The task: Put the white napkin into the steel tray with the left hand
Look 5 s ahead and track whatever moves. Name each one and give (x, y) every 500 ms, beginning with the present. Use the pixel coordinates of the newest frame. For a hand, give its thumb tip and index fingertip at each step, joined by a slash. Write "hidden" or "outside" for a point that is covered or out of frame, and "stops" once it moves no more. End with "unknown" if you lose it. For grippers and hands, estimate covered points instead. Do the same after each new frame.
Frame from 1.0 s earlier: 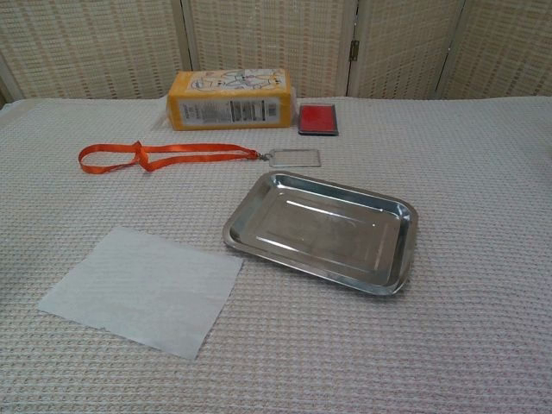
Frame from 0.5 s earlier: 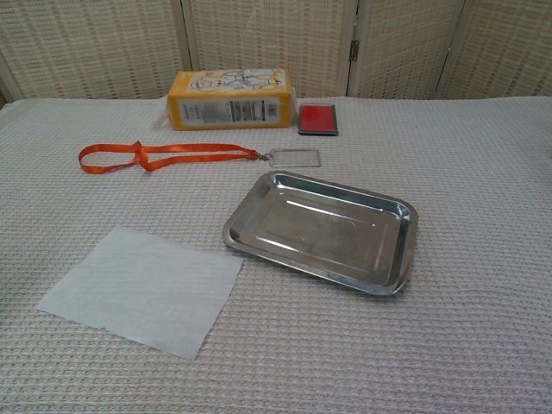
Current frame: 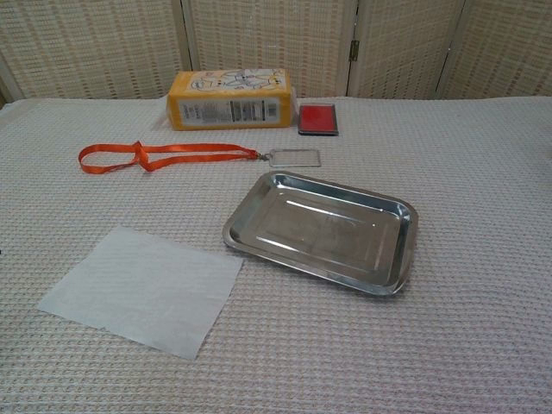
white napkin: (148, 288) (148, 288) (148, 288) (148, 288) (157, 282) (167, 272) (174, 271) (171, 220) (211, 187) (283, 170) (304, 179)
left robot hand: outside (0, 362)/(45, 300) (36, 351)/(71, 294) (72, 327)/(98, 290) (86, 316)/(111, 286) (90, 287)/(89, 282) (97, 277)/(97, 273) (109, 185)/(106, 180) (169, 123)/(166, 119) (250, 106)/(249, 102) (252, 144)/(250, 140)

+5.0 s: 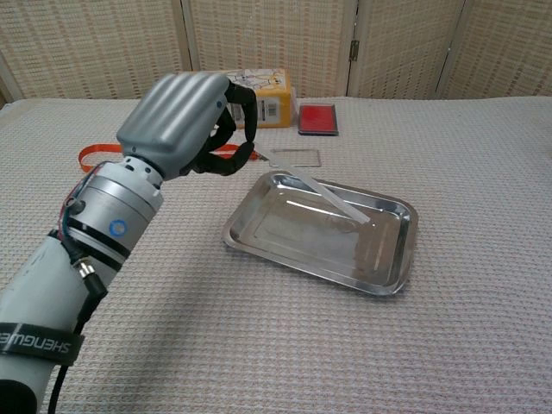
white napkin: (304, 179) (332, 274) (337, 257) (322, 241) (321, 237) (321, 237) (321, 237) (321, 237) (318, 237) (320, 232) (319, 230)
left robot hand: (252, 144)/(250, 140) (255, 270)/(254, 267) (268, 265)/(268, 261) (260, 255)/(260, 252) (260, 249)/(266, 239) (260, 241)/(281, 212) (287, 248)/(315, 217) (270, 249)/(291, 240) (261, 254)/(277, 255) (268, 257)/(284, 257) (288, 248)/(309, 245)

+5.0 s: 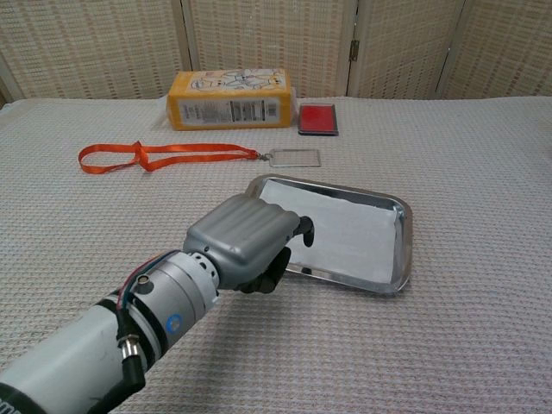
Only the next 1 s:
left robot hand: (288, 248)/(309, 245) (261, 229)/(292, 192) (31, 231)/(66, 125)

